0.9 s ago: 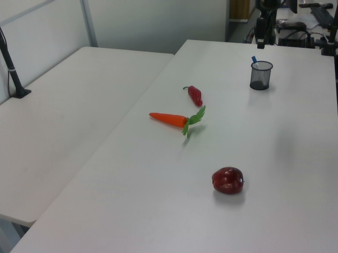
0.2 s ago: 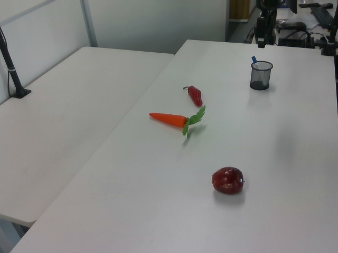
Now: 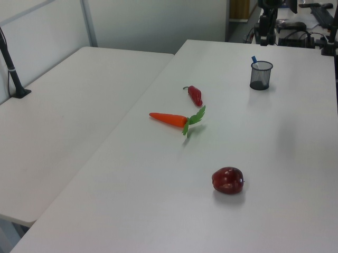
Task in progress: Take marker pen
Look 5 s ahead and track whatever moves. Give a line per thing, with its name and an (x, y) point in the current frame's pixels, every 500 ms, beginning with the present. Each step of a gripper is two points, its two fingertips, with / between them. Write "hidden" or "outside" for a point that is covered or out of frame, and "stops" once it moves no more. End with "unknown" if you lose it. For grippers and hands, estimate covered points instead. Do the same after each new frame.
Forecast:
blue and white marker pen: (259, 71) (259, 71) (259, 71) (259, 71) (259, 72) (259, 68) (261, 49) (259, 55) (262, 84) (262, 110) (255, 123)
gripper: (270, 34)/(263, 45) (270, 36)/(263, 46) (264, 45)/(255, 54) (255, 55)/(250, 61) (253, 57)/(250, 60) (252, 55)/(251, 57) (255, 33)/(253, 35) (251, 35)/(250, 37) (247, 70)/(246, 72) (248, 102)/(247, 104) (242, 107)/(241, 112)

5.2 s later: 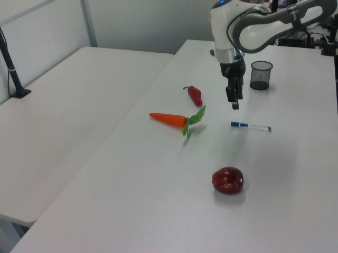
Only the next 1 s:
gripper: (240, 100)/(236, 109) (242, 73)/(236, 85) (260, 44)/(252, 54)

